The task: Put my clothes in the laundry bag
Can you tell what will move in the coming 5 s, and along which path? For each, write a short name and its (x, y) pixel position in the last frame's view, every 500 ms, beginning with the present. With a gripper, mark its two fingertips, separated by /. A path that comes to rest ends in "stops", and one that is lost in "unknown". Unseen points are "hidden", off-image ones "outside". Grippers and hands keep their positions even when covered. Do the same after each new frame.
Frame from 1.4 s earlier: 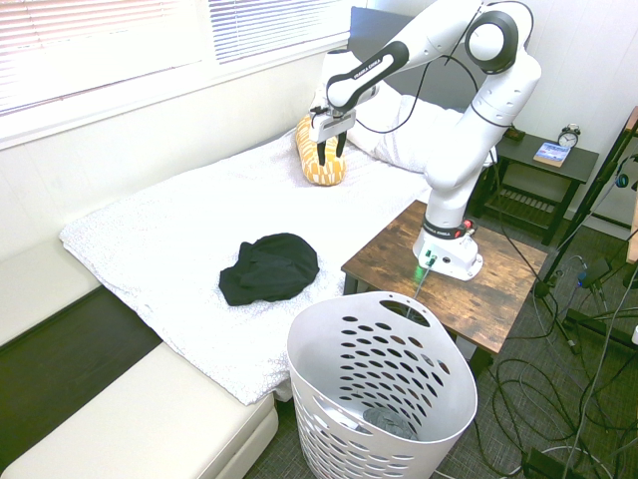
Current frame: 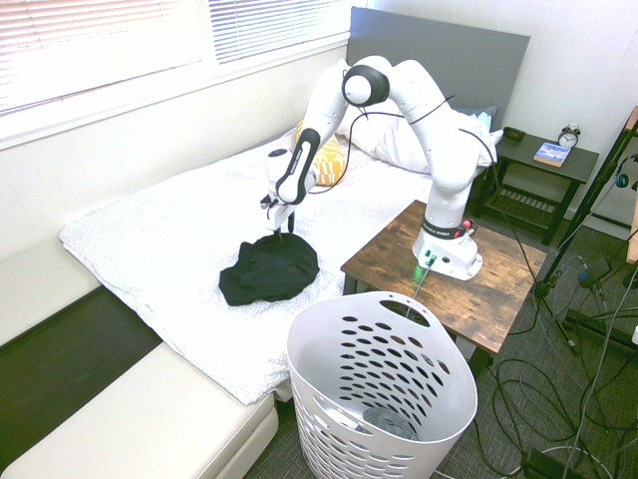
black shirt: (270, 269) (269, 271) (269, 271) (269, 271) (268, 267) (267, 259) (266, 251) (285, 243) (318, 237) (352, 230) (373, 259)
robot gripper: (279, 244)/(291, 234) (284, 262)/(296, 249) (287, 269)/(298, 256) (290, 266)/(296, 260) (286, 253)/(289, 250) (278, 232)/(281, 229) (269, 210)/(272, 207) (289, 190)/(291, 187) (328, 171)/(329, 166) (368, 151)/(366, 146) (393, 189)/(391, 184)

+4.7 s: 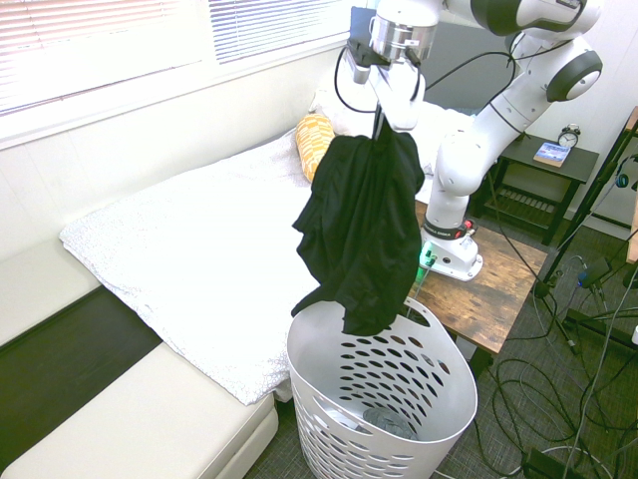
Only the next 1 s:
black shirt: (363, 228) (378, 274) (394, 321)
robot gripper: (381, 145)/(379, 140) (399, 211)/(397, 206) (416, 277)/(414, 272)

